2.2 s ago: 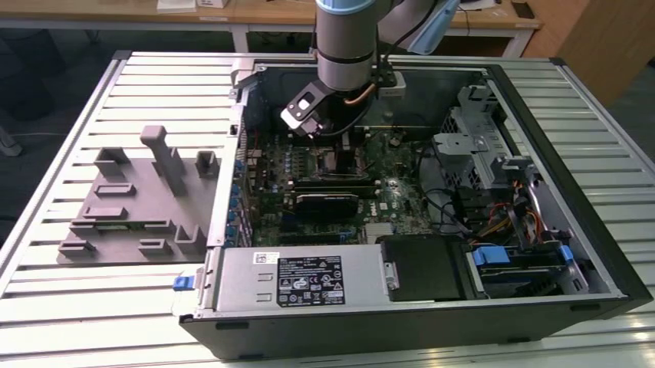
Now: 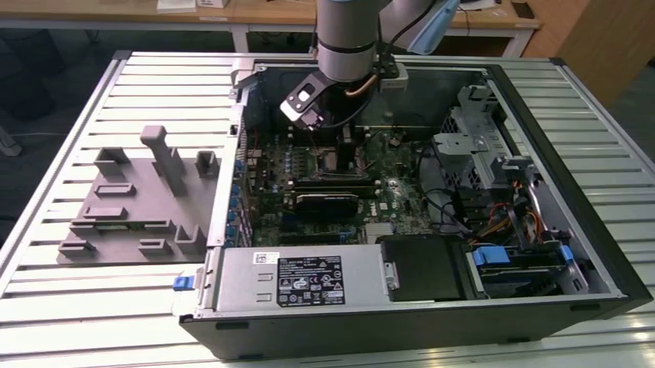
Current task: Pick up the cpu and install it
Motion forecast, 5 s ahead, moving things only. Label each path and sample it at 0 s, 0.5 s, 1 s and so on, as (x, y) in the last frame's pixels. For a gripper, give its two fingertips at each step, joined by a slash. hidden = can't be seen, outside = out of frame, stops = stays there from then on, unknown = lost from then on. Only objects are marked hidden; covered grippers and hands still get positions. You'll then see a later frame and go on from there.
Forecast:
gripper: (342, 168)/(340, 147) (343, 168)/(340, 147) (342, 167)/(340, 148) (342, 164)/(341, 153) (341, 160)/(341, 158) stops

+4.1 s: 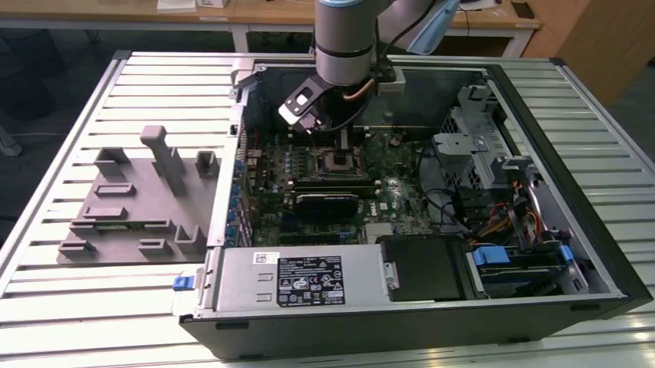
gripper: (340, 162)/(339, 161) (339, 162)/(339, 162) (339, 162)/(339, 162) (339, 162)/(339, 162) (340, 159)/(340, 159) (341, 154)/(341, 154) (342, 148)/(342, 148) (343, 143)/(343, 142) (344, 137)/(344, 137) stops

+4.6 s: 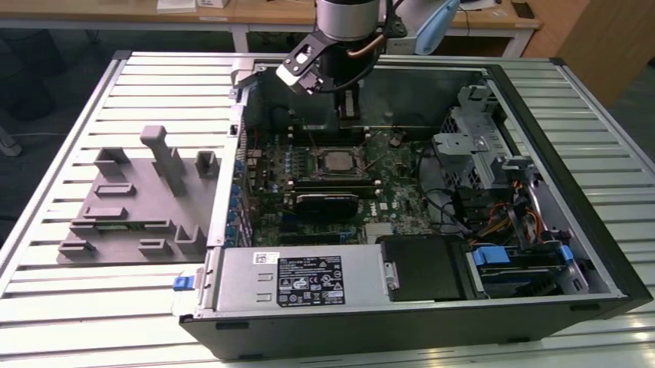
gripper: (345, 136)/(345, 136) (345, 136)/(345, 136) (345, 136)/(345, 135) (345, 134)/(345, 134) (345, 134)/(345, 134) (350, 134)/(350, 134) (358, 134)/(358, 134) (366, 134)/(366, 133) (373, 134)/(373, 133) (378, 134)/(378, 134) (385, 134)/(385, 134)

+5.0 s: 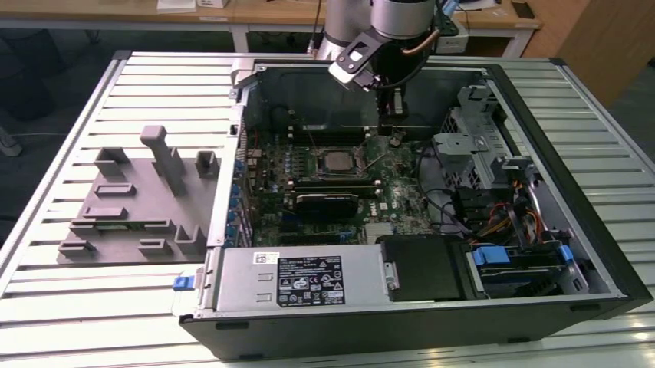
gripper: (385, 134)/(385, 134) (389, 134)/(389, 134) (392, 136)/(392, 136) (394, 139)/(394, 138) (394, 142)/(394, 141) (393, 144)/(393, 144) (393, 144)/(393, 144) (391, 144)/(391, 144) (387, 144)/(387, 144) (380, 144)/(380, 144) (373, 144)/(372, 144)

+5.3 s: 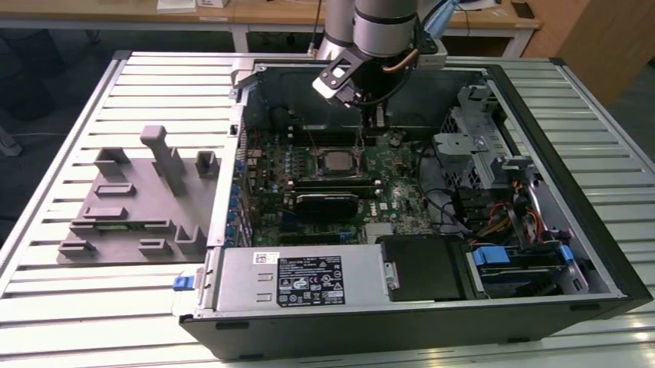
metal CPU retention bracket: (359, 148) (354, 151) (350, 154) (345, 157) (340, 159) stops
gripper: (368, 144)/(368, 144) (364, 144)/(364, 144) (364, 145)/(364, 144) (363, 146)/(363, 146) (356, 147)/(356, 147) (352, 149)/(352, 149) (347, 151)/(347, 150) (343, 152)/(343, 152) stops

